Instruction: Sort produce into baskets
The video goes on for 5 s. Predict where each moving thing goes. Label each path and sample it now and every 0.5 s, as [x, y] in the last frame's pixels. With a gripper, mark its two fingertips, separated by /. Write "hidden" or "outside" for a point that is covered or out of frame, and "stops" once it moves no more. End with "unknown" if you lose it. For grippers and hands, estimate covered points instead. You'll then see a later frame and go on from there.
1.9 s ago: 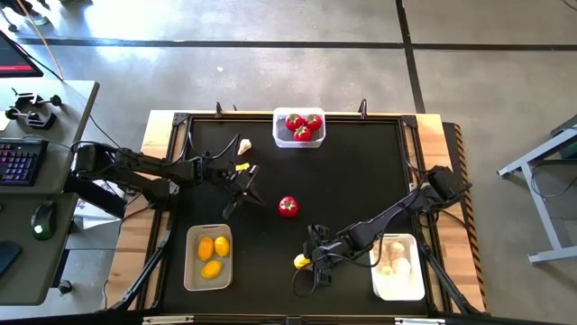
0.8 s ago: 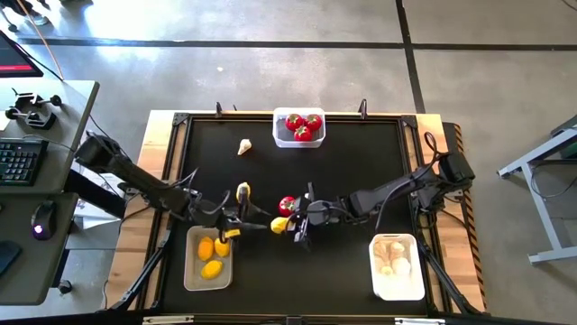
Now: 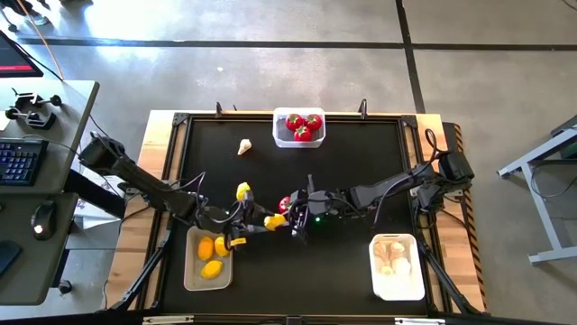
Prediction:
yellow lemon: [275, 221] [275, 221] [263, 230] [240, 243] [211, 256] [210, 263] [216, 268] [220, 272] stops
left gripper: [278, 215]/[273, 230] [275, 217]/[272, 227] [264, 225]/[258, 237] [244, 238]/[234, 249] [219, 253]/[205, 260] [217, 260]/[204, 267] [222, 263]/[208, 271] [227, 263]/[212, 271] [238, 245]/[226, 254] [249, 215]/[244, 223] [252, 208]/[251, 210]
right gripper: [278, 215]/[280, 227] [278, 213]/[280, 227] [276, 211]/[276, 225] [277, 207]/[275, 220] [279, 202]/[277, 213] [279, 200]/[278, 211] [280, 200]/[278, 211] [283, 200]/[280, 212] [291, 199]/[287, 214] stops

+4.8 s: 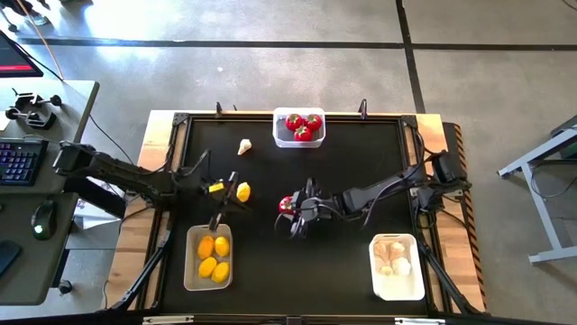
red tomato: [288, 207] [288, 207] [288, 208] [285, 178] hidden hidden hidden hidden hidden [287, 135] [287, 135]
left gripper: [252, 209]/[251, 211] [252, 206]/[251, 209] [251, 204]/[250, 207] [251, 202]/[250, 204] [252, 200]/[251, 202] [252, 199]/[251, 201] [252, 199]/[252, 200] [253, 199]/[252, 200] [255, 195]/[254, 197] [255, 187]/[254, 189] [246, 178]/[242, 184]
right gripper: [288, 197]/[282, 215] [288, 197]/[285, 216] [288, 199]/[286, 217] [286, 170]/[284, 187] [286, 143]/[283, 160] [287, 133]/[284, 150] [288, 125]/[285, 143] [288, 125]/[284, 143] [284, 125]/[278, 144] [284, 143]/[278, 159] [301, 160]/[296, 178]

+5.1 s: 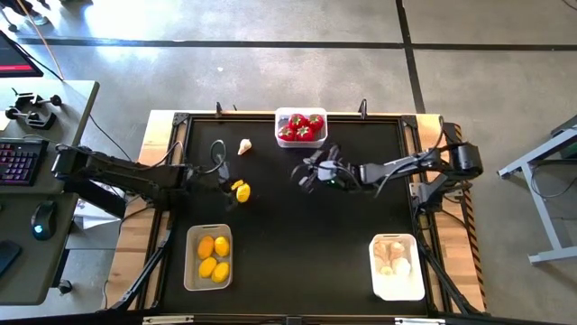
garlic bulb: [244, 146] [245, 145] [245, 145] [251, 147] [258, 151] [263, 158] [264, 168] [265, 176] [269, 176] [298, 189] [355, 239]
left gripper: [243, 176]/[239, 183] [243, 160]/[243, 168] [242, 143]/[248, 153] [248, 145]/[253, 153] [255, 151]/[258, 157] [260, 158]/[262, 164] [263, 168]/[262, 174] [264, 175]/[262, 181] [266, 174]/[264, 183] [271, 175]/[270, 185] [271, 175]/[270, 185]
right gripper: [305, 163]/[300, 182] [307, 165]/[303, 183] [310, 167]/[305, 183] [304, 167]/[302, 179] [295, 168]/[297, 174] [286, 167]/[288, 173] [274, 166]/[272, 180] [264, 165]/[260, 184] [267, 169]/[265, 182] [295, 183]/[295, 195] [351, 234]/[358, 243]

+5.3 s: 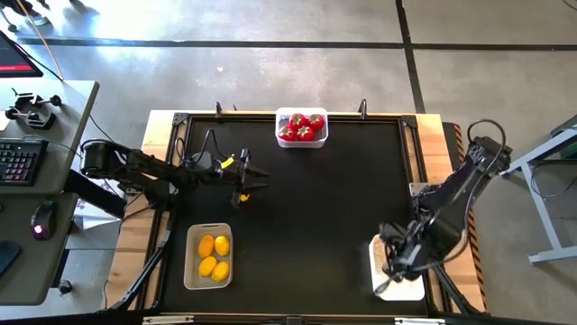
yellow lemon: [243, 192] [243, 192] [243, 192] [243, 192] [243, 192] [243, 192] [243, 192] [243, 192] [244, 192] [246, 191] [246, 205]
garlic bulb: [389, 268] hidden hidden hidden [398, 282] stops
left gripper: [271, 175]/[270, 185] [271, 175]/[270, 185] [271, 175]/[270, 185] [273, 176]/[271, 186] [273, 180]/[272, 189] [266, 184]/[268, 193] [258, 184]/[258, 196] [249, 183]/[248, 200] [247, 184]/[245, 200] [249, 184]/[246, 198] [250, 199]/[244, 212]
right gripper: [384, 265]/[395, 272] [389, 272]/[400, 281] [390, 276]/[403, 287] [370, 265]/[383, 278] [329, 235]/[337, 246] [302, 206]/[305, 210] [303, 201]/[305, 204] [304, 195]/[305, 197] stops

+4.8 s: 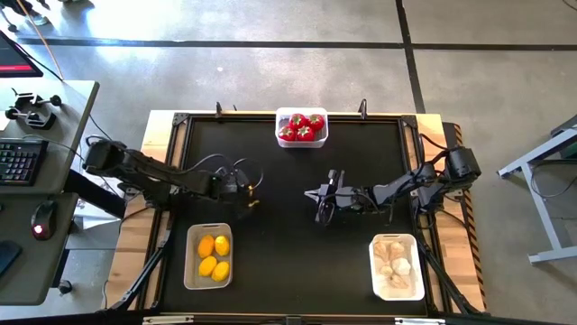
yellow lemon: [247, 190] [244, 227] [215, 251] [212, 258] stops
left gripper: [250, 184]/[246, 197] [250, 221]/[241, 235] [221, 246]/[209, 256] [218, 253]/[206, 264] [220, 252]/[205, 265] [230, 242]/[215, 251] [255, 196]/[247, 207] [258, 174]/[256, 178] [250, 165]/[250, 167] [241, 159]/[241, 161] [232, 156]/[232, 159]
right gripper: [304, 192]/[305, 195] [304, 192]/[305, 195] [304, 192]/[305, 195] [304, 192]/[305, 195] [304, 192]/[305, 195] [303, 191]/[304, 194] [299, 185]/[300, 187] [315, 175]/[315, 177] [338, 170]/[338, 171] [355, 166]/[355, 168] [362, 164]/[362, 166]

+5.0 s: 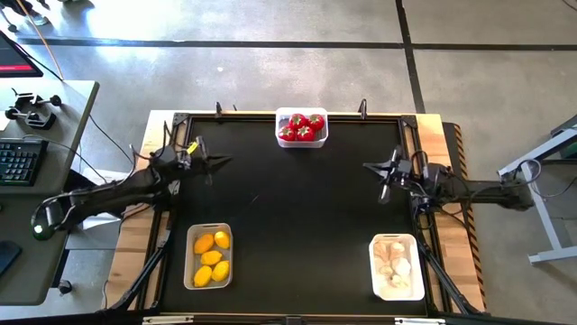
right gripper: [362, 164]/[362, 166] [369, 161]/[369, 162] [372, 149]/[371, 151] stops

